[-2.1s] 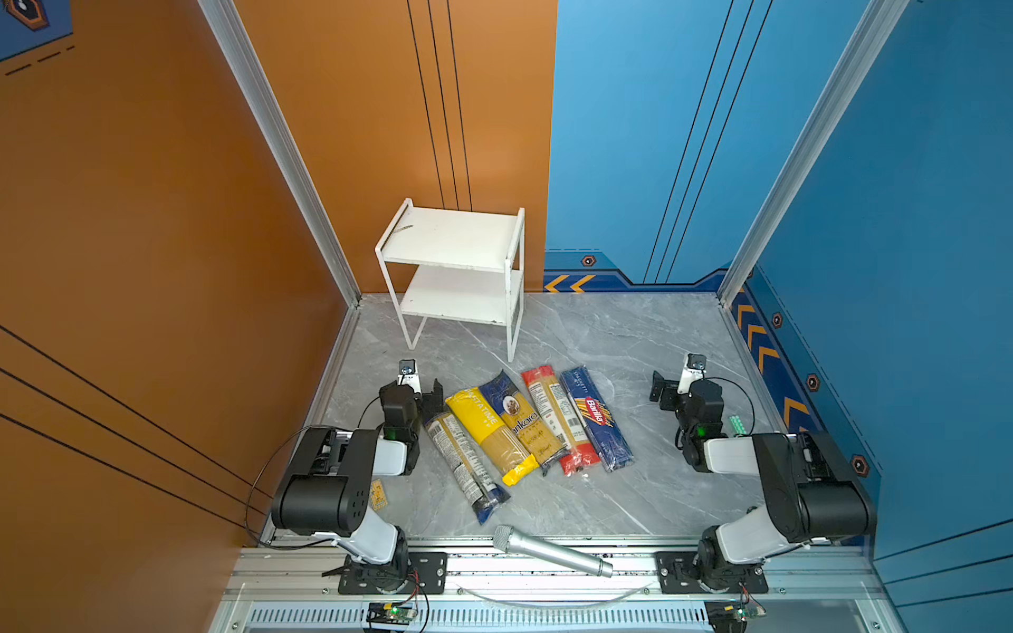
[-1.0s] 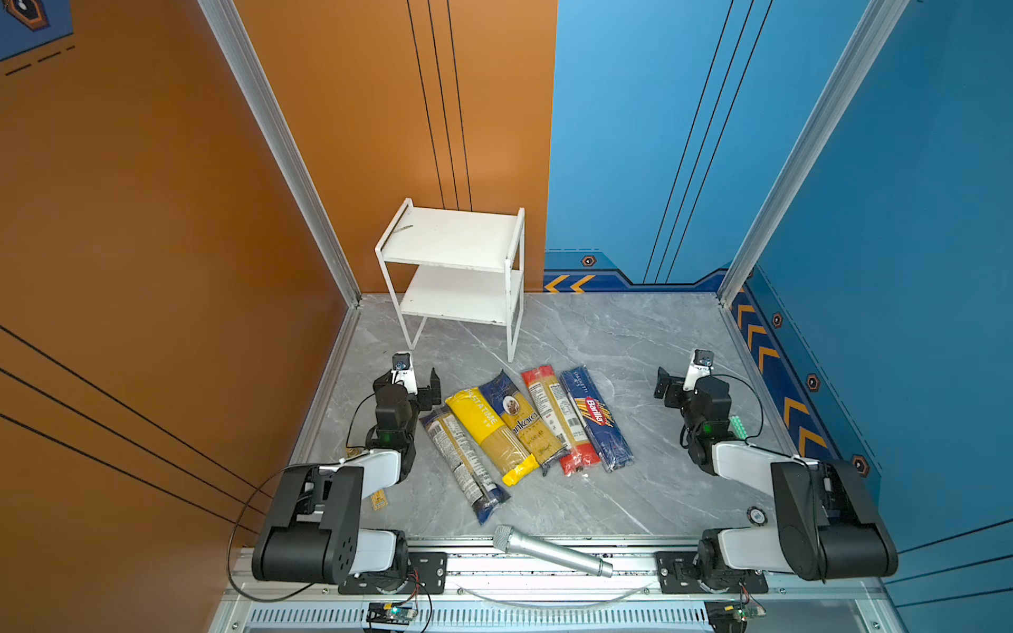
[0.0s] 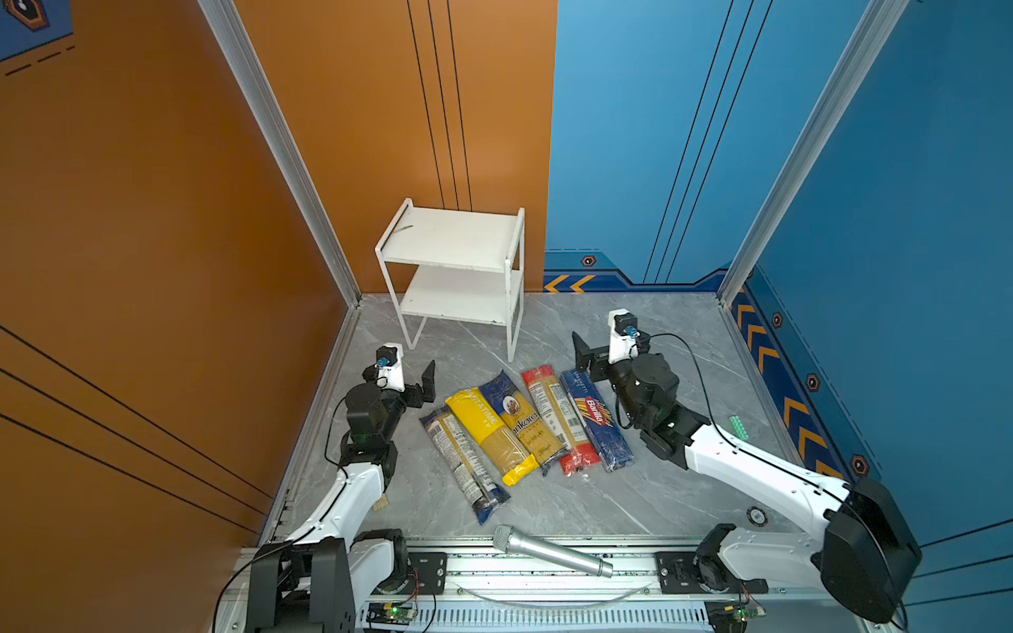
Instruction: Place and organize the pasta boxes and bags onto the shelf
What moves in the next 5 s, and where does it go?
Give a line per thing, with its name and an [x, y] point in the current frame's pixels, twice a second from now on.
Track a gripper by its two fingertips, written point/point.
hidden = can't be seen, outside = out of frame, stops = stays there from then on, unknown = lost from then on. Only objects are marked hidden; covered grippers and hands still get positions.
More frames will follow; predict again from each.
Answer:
white two-tier shelf: [454, 271] [454, 271] [454, 271] [454, 271] [455, 271] [462, 271] [485, 274] stops
robot's left gripper: [393, 358]/[434, 363] [394, 348]/[432, 356] [391, 328]/[426, 338] [393, 323]/[427, 333] [395, 322]/[429, 334] [396, 322]/[429, 334] [396, 323]/[429, 334] [406, 321]/[439, 333] [417, 318]/[445, 324] [415, 310]/[437, 313] [419, 311]/[440, 313]
robot's right gripper: [577, 334]/[620, 324] [510, 333]/[551, 320] [505, 300]/[546, 293] [501, 299]/[540, 292] [508, 295]/[546, 290] [513, 296]/[544, 291] [551, 284]/[578, 282] [550, 291]/[570, 289] [551, 289]/[568, 286] [550, 290]/[562, 287] [550, 290]/[559, 288]

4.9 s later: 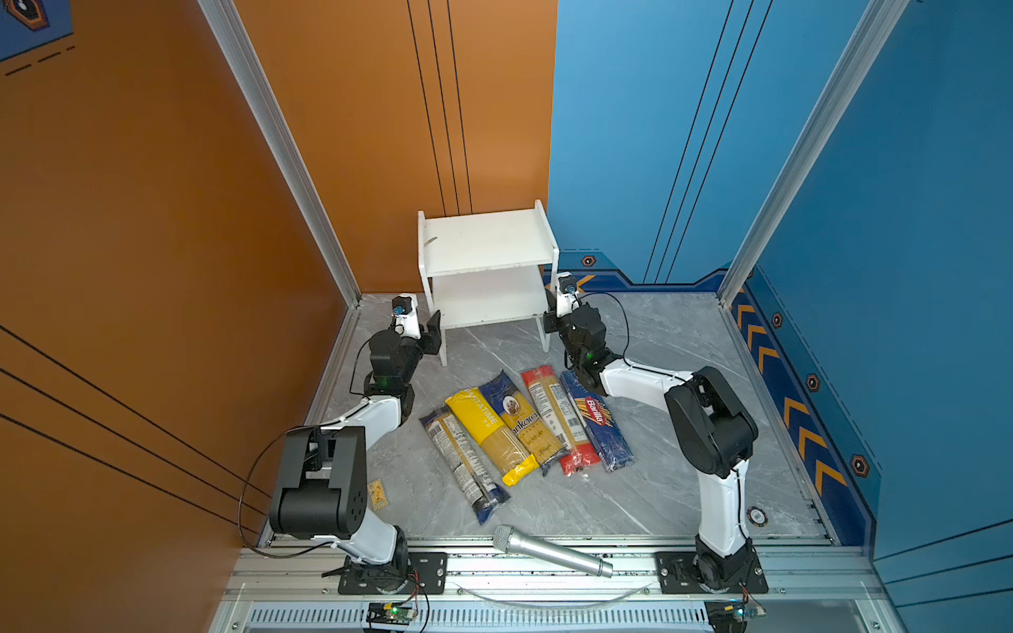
white two-tier shelf: [488, 274] [488, 274] [488, 274] [488, 274] [488, 274] [499, 274] [527, 275] [551, 280] stops
robot's left gripper: [419, 310]/[440, 312] [421, 310]/[441, 311] [424, 307]/[438, 308] [430, 309]/[438, 309] [433, 309]/[438, 309] [442, 307]/[446, 307] [470, 306]/[474, 307] [490, 310]/[494, 311] [483, 313]/[498, 317] [472, 326]/[500, 333] [460, 330]/[494, 338]
robot's right gripper: [550, 290]/[559, 288] [551, 289]/[557, 288] [552, 289]/[555, 289] [552, 289]/[554, 289] [552, 289]/[555, 289] [562, 291]/[564, 290] [590, 296]/[593, 295] [612, 306]/[615, 306] [608, 306]/[623, 305] [604, 308]/[630, 306] [602, 321]/[633, 314]

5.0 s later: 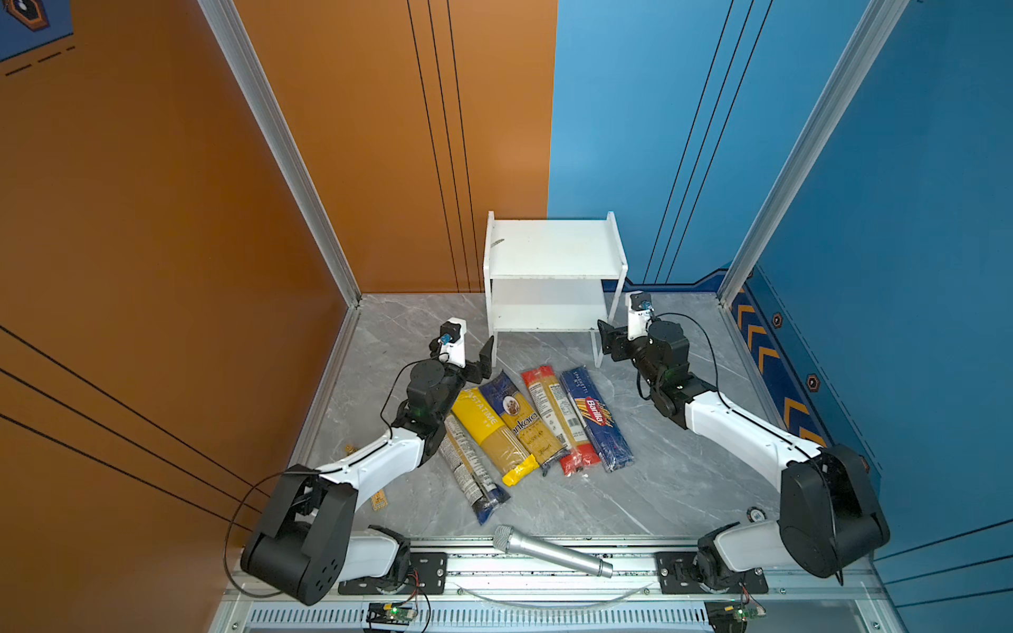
clear spaghetti bag with navy ends: [464, 464] [464, 464] [464, 464] [464, 464] [464, 464] [464, 464] [465, 462] [467, 459] [470, 456] [473, 443] [471, 432]
robot's left gripper: [460, 330]/[494, 338] [455, 357]/[488, 365] [451, 391]/[487, 391] [451, 417]/[488, 411] [438, 445]/[475, 429] [427, 478]/[463, 452] [434, 479]/[466, 450] [442, 471]/[472, 442] [455, 454]/[480, 431] [461, 445]/[475, 432] [464, 425]/[473, 417]
robot's right gripper: [602, 321]/[633, 314] [608, 344]/[642, 336] [583, 390]/[612, 374] [560, 425]/[584, 404] [546, 437]/[570, 416] [542, 435]/[566, 413] [542, 433]/[566, 412] [542, 433]/[566, 412] [549, 434]/[572, 413] stops

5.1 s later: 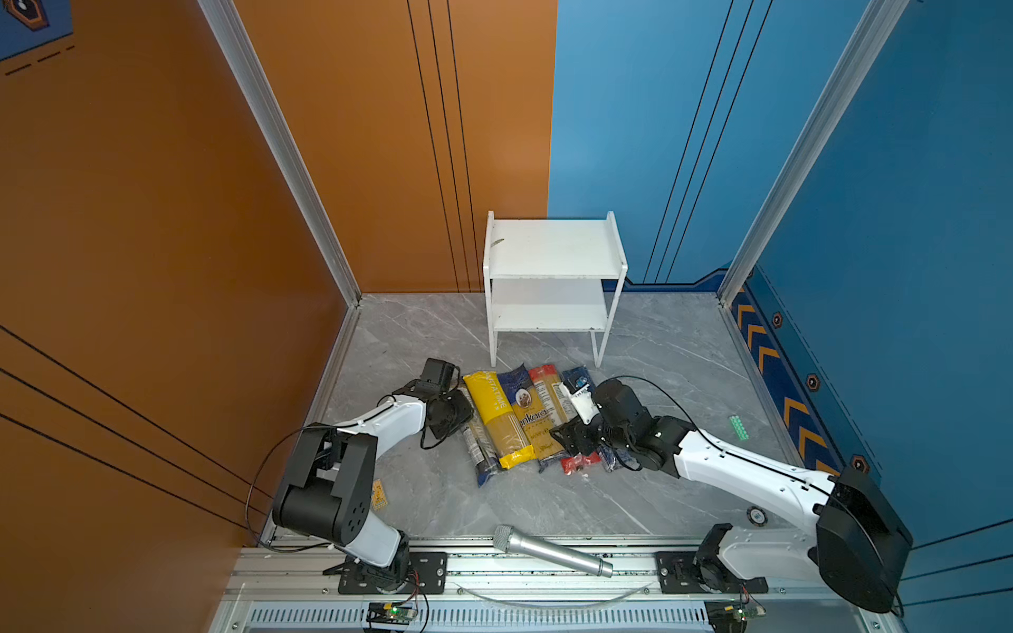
clear spaghetti bag with navy ends: [469, 430] [446, 427] [444, 413] stops
robot's left gripper: [462, 423]/[471, 416] [438, 420]/[448, 414] [437, 403]/[447, 397] [438, 400]/[450, 393] [436, 403]/[457, 391] [443, 431]/[470, 417] [433, 454]/[467, 436] [434, 459]/[469, 441] [436, 450]/[471, 433] [437, 448]/[473, 434] [441, 442]/[474, 430]

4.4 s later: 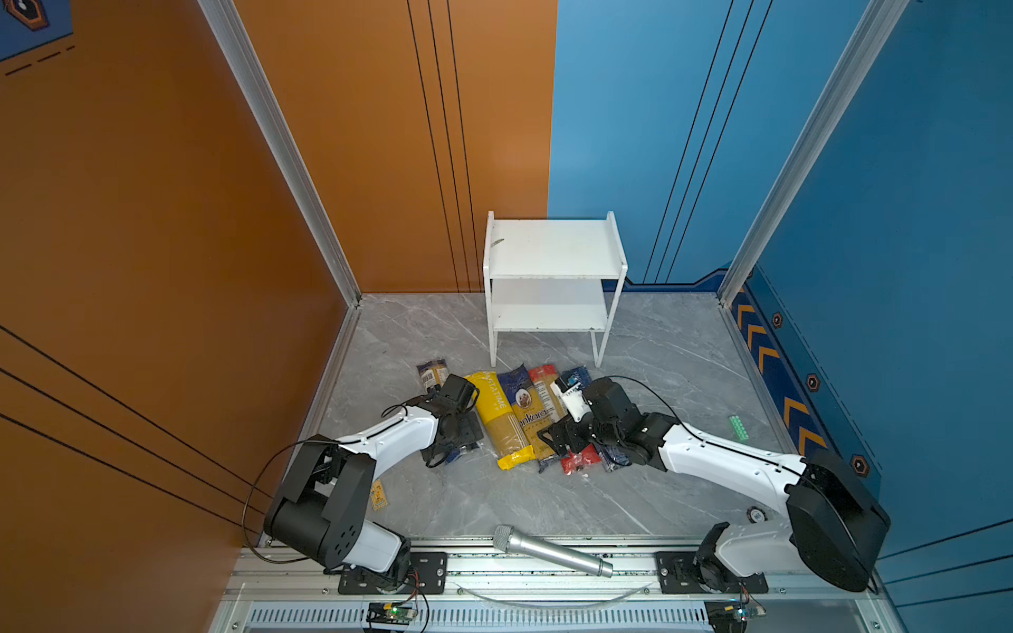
clear spaghetti bag with navy ends: [446, 408] [446, 408] [446, 408] [447, 407] [450, 406] [459, 412] [465, 403] [471, 382] [477, 356] [485, 306] [504, 256]
robot's left gripper: [438, 448]/[474, 434] [440, 443]/[473, 431] [446, 439]/[470, 430] [452, 436]/[464, 432] [453, 435]/[465, 430] [461, 441]/[474, 437] [465, 425]/[478, 422] [468, 418]/[480, 415] [474, 402]/[487, 400] [479, 354]/[491, 353] [501, 308]/[514, 307]
robot's right gripper: [541, 433]/[567, 412] [549, 436]/[575, 416] [556, 429]/[583, 411] stops

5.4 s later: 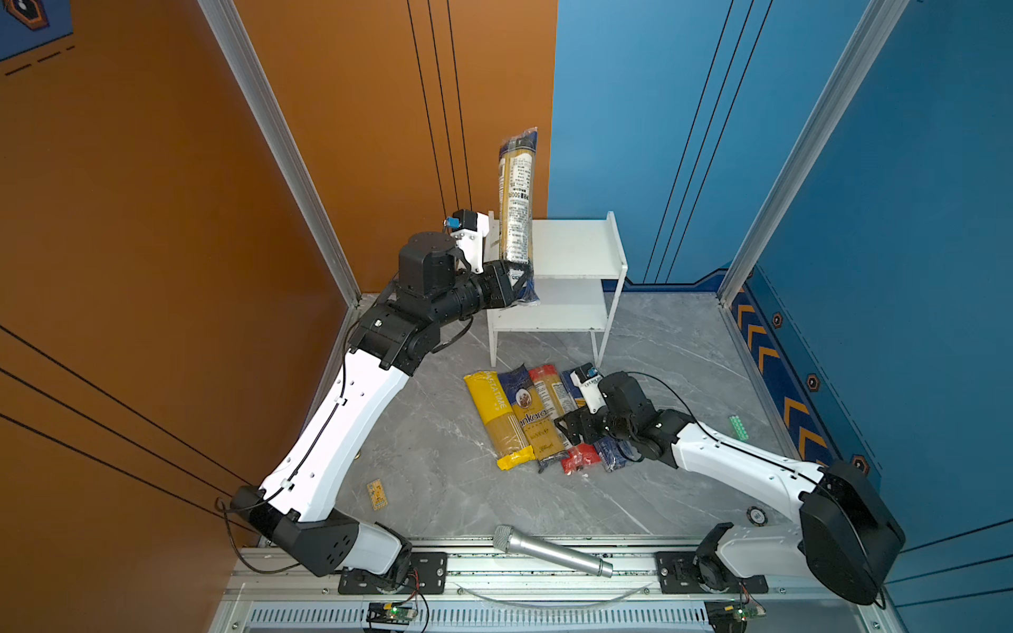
robot's left gripper: [517, 270]/[529, 268] [529, 254]/[539, 251] [521, 248]/[532, 244] [517, 264]/[528, 260] stops

